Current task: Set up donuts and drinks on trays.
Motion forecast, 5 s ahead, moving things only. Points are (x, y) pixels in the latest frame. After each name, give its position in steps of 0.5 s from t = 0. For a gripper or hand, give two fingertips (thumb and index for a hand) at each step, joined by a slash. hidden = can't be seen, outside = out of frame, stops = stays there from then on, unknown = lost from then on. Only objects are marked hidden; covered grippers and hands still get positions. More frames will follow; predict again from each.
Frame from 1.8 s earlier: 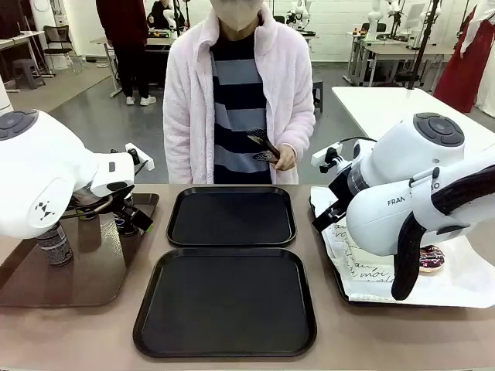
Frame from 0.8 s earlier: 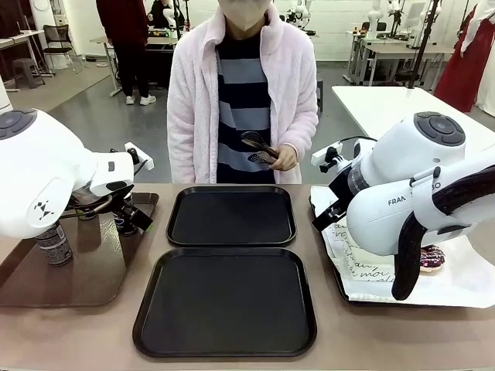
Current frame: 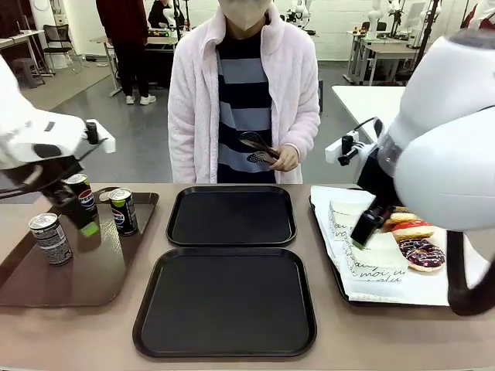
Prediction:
yellow iced donut: (394, 209) (394, 209) (394, 209) (394, 209) (394, 209) (394, 209) (394, 209) (393, 208) (393, 200) (395, 168) (360, 143)
white printed paper box: (353, 217) (353, 217) (353, 217) (353, 217) (353, 217) (353, 217) (353, 217) (353, 217) (353, 217) (353, 217) (314, 202)
metal tongs: (266, 151) (266, 152) (265, 153) (265, 154) (264, 154) (278, 157) (353, 162) (410, 167) (422, 171) (394, 166) (358, 154)
hand on the left: outside outside outside outside outside outside outside outside (205, 181)/(201, 187) (277, 177)/(280, 185) (282, 174)/(283, 187)
hand on the right: (275, 152)/(270, 167) (275, 153)/(269, 168) (274, 153)/(268, 168) (273, 154)/(268, 169) (273, 154)/(267, 169) (291, 156)/(285, 171) (362, 152)/(368, 166) (411, 156)/(423, 168) (418, 164)/(429, 175) (384, 160)/(399, 165) (349, 154)/(358, 161)
robot's left gripper: (92, 232)/(70, 208) (79, 232)/(58, 207) (70, 190)/(53, 195) outside/(3, 168) outside outside outside outside outside outside (9, 197)/outside
robot's right gripper: (382, 217)/(356, 244) (394, 220)/(368, 249) (418, 216)/(395, 216) outside outside outside stops

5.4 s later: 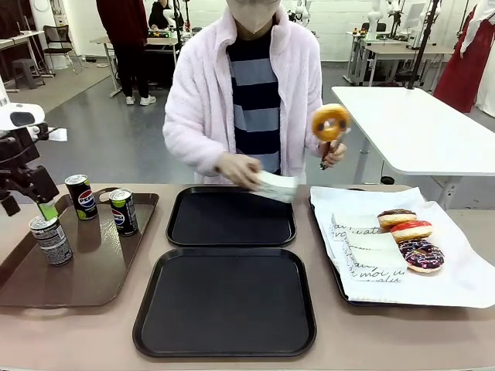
black Pepsi can: (51, 239) (51, 239) (51, 239) (51, 239) (51, 239) (51, 239) (51, 239) (50, 240) (49, 240) (39, 231) (4, 197)
yellow iced donut: (330, 122) (254, 153) (237, 183) (244, 229) (268, 306) stops
white printed paper box: (275, 186) (237, 180) (235, 200) (246, 243) (271, 314) stops
metal tongs: (331, 143) (286, 153) (287, 154) (301, 154) (310, 156) (295, 158) (280, 160) (314, 161) (362, 167) (413, 189) (403, 190)
hand on the left: (261, 166)/(261, 183) (221, 161)/(222, 175) (216, 183)/(217, 197) (224, 225)/(225, 244) (249, 290)/(247, 314) (208, 194)/(205, 203) (194, 162)/(191, 169) (196, 160)/(193, 167) (201, 159)/(199, 166) (213, 156)/(211, 163) (231, 162)/(229, 170)
hand on the right: (324, 148)/(329, 157) (292, 151)/(293, 160) (290, 151)/(294, 161) (296, 151)/(305, 162) (300, 152)/(309, 161) (286, 155)/(293, 166) (274, 159)/(281, 169) (310, 157)/(319, 167) (360, 159)/(373, 169) (404, 180)/(422, 187) (396, 183)/(410, 187)
robot's left gripper: (49, 218)/(15, 214) (52, 218)/(18, 211) (53, 220)/(19, 213) (59, 219)/(17, 217) (65, 229)/(23, 229) (67, 230)/(26, 232) (67, 234)/(27, 236) (67, 232)/(27, 235) (63, 235)/(37, 237) (58, 230)/(33, 231) (2, 182)/outside

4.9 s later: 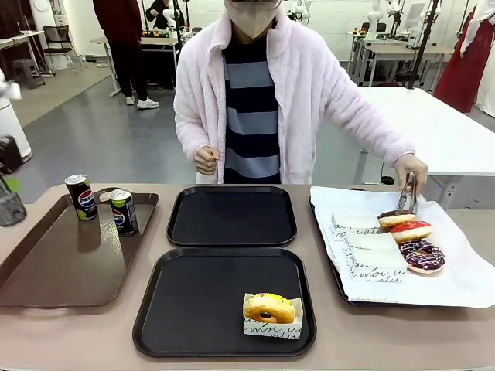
black Pepsi can: (5, 199) (0, 192) (44, 200) (89, 207) (148, 231) (184, 258) (182, 285) (180, 289) stops
chocolate iced donut: (397, 219) (380, 179) (349, 164) (318, 148) (269, 156) (245, 176) (266, 208) (270, 215) stops
white printed paper box: (356, 229) (356, 229) (312, 204) (269, 180) (246, 176) (243, 188) (264, 217) (268, 223) stops
metal tongs: (409, 194) (376, 172) (352, 161) (328, 151) (295, 153) (281, 155) (298, 151) (296, 152) (284, 154) (301, 158) (326, 162)
hand on the left: (218, 156)/(216, 163) (284, 186)/(284, 197) (264, 176)/(267, 187) (244, 165)/(249, 177) (228, 163)/(230, 174) (227, 174)/(226, 186) (246, 204)/(247, 219) (219, 180)/(218, 187) (200, 162)/(198, 167) (199, 159)/(197, 164) (202, 158)/(200, 164)
hand on the right: (403, 186)/(418, 191) (366, 169)/(380, 170) (347, 156)/(358, 162) (328, 143)/(336, 154) (301, 148)/(304, 157) (286, 152)/(288, 161) (293, 151)/(299, 160) (288, 153)/(295, 162) (278, 156)/(284, 164) (296, 158)/(305, 167) (322, 160)/(335, 169)
robot's left gripper: (14, 190)/outside outside (6, 182)/outside (102, 201)/(73, 198) (179, 224)/(152, 219) (210, 258)/(184, 248) (198, 286)/(176, 274) (201, 293)/(171, 274) (204, 288)/(170, 268) (186, 252)/(147, 236) (172, 226)/(129, 211)

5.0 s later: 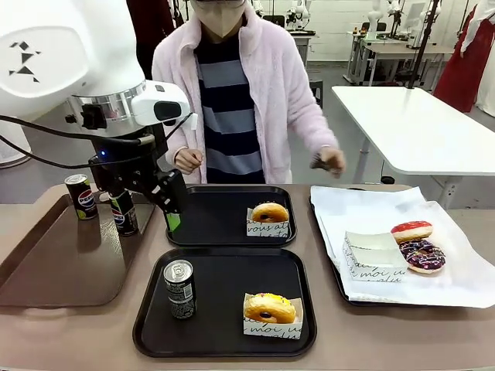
black Pepsi can: (124, 212) (124, 212) (124, 212) (124, 212) (124, 212) (124, 212) (124, 212) (123, 211) (120, 210) (114, 205) (96, 187)
red iced donut: (412, 231) (412, 231) (409, 231) (386, 189) (364, 154) (347, 146) (303, 138) (240, 140) (232, 155) (230, 169) (250, 183)
white printed paper box: (371, 249) (371, 249) (371, 249) (371, 249) (368, 244) (337, 210) (249, 162) (220, 171) (224, 174) (231, 180) (250, 192)
metal tongs: (326, 162) (412, 177) (437, 197) (391, 179) (352, 163) (338, 159) (311, 153) (272, 146) (281, 142) (290, 139) (300, 140)
hand on the left: (202, 158)/(200, 164) (212, 157)/(209, 163) (215, 155)/(213, 161) (284, 186)/(290, 196) (339, 211)/(349, 225) (320, 195)/(317, 216) (234, 147)/(231, 163) (208, 155)/(206, 169) (209, 159)/(209, 173) (213, 163)/(213, 177) (228, 173)/(228, 185)
hand on the right: (322, 160)/(335, 169) (408, 167)/(427, 175) (432, 186)/(449, 197) (383, 173)/(397, 180) (341, 162)/(352, 166) (329, 159)/(338, 165) (311, 155)/(315, 164) (283, 149)/(281, 158) (286, 148)/(285, 159) (290, 146)/(289, 159) (294, 144)/(297, 156)
robot's left gripper: (172, 226)/(129, 211) (161, 210)/(119, 198) (125, 193)/(85, 188) (131, 193)/(91, 190) (132, 194)/(92, 191) (140, 199)/(104, 199) (138, 206)/(103, 206) (138, 209)/(111, 209) (132, 211)/(115, 211) (125, 202)/(102, 202) (96, 168)/(69, 168)

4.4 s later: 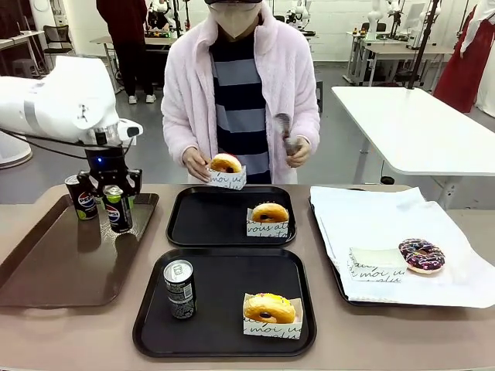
black Pepsi can: (118, 209) (100, 191) (82, 172) (101, 169) (149, 174) (161, 179) (78, 199) (78, 199) (92, 197) (114, 193) (150, 189)
red iced donut: (226, 166) (246, 180) (266, 195) (266, 195) (266, 195) (266, 195) hidden hidden (266, 195) stops
purple sprinkled donut: (422, 256) (422, 256) (422, 256) (422, 256) (422, 256) (422, 256) (422, 256) (422, 256) (422, 257) (422, 258) (366, 222)
white printed paper box: (227, 177) (246, 190) (266, 202) stops
white printed paper box: (377, 265) (377, 265) (377, 265) (377, 265) (377, 265) (377, 265) (377, 265) (352, 226) (284, 187) (210, 163) (217, 163)
metal tongs: (288, 138) (298, 140) (308, 141) (286, 145) (285, 145) (300, 143) (325, 143) (338, 157) (365, 185) (398, 217) (364, 195)
hand on the left: (210, 162)/(210, 175) (225, 171)/(225, 184) (241, 180)/(239, 192) (189, 153)/(186, 160) (190, 154)/(187, 160) (246, 150)/(242, 158) (359, 248)/(354, 263) (337, 220)/(334, 233) (268, 178)/(267, 193) (194, 148)/(195, 164) (201, 150)/(203, 163)
hand on the right: (289, 147)/(288, 159) (294, 145)/(295, 157) (298, 142)/(302, 154) (278, 147)/(282, 157) (278, 146)/(281, 157) (289, 146)/(293, 156) (313, 143)/(323, 151) (329, 149)/(336, 161) (359, 171)/(361, 185) (395, 201)/(391, 213) (365, 183)/(360, 195)
robot's left gripper: (129, 207)/(108, 207) (98, 171)/(71, 171) (97, 170)/(70, 170) (114, 168)/(88, 168) (164, 173)/(140, 172) (169, 180)/(147, 179) (90, 197)/(69, 195) (89, 198)/(69, 196) (89, 199)/(69, 196) (121, 194)/(102, 191) (161, 185)/(142, 182)

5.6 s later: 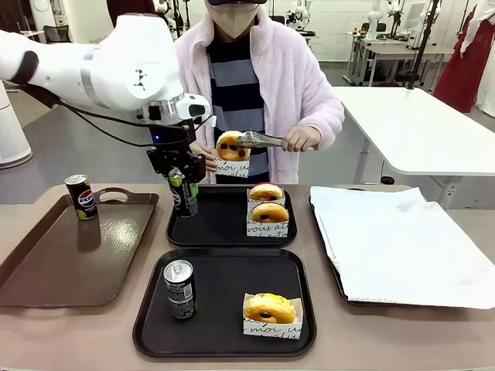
black Pepsi can: (183, 193) (159, 204) (58, 218) (60, 220) (94, 204) (139, 196) (185, 191) (193, 201) (200, 209) stops
purple sprinkled donut: (234, 148) (245, 165) (269, 254) (270, 262) stops
white printed paper box: (230, 163) (245, 177) (268, 265) (269, 271) stops
metal tongs: (276, 141) (290, 127) (309, 130) (309, 130) (293, 137) (287, 137) (285, 136) (292, 137) (297, 138) stops
hand on the left: (213, 153)/(217, 165) (224, 165)/(230, 180) (247, 245)/(249, 268) (226, 199)/(220, 212) (208, 161)/(202, 167) (200, 154)/(195, 159) (194, 154)/(190, 160) outside outside outside outside
hand on the right: (290, 137)/(285, 149) (300, 138)/(296, 145) (302, 138)/(301, 148) (301, 138)/(299, 148) (284, 144)/(283, 155) (278, 145)/(277, 155) (275, 145)/(274, 155) (282, 145)/(280, 155) (287, 146)/(285, 157) stops
robot's left gripper: (194, 195)/(176, 190) (170, 205)/(154, 199) (66, 218)/(54, 210) (68, 221)/(54, 213) (93, 208)/(77, 201) (165, 188)/(146, 182) (196, 193)/(179, 187) (206, 211)/(192, 204) (211, 210)/(191, 200) (213, 210)/(189, 198) (208, 192)/(183, 180)

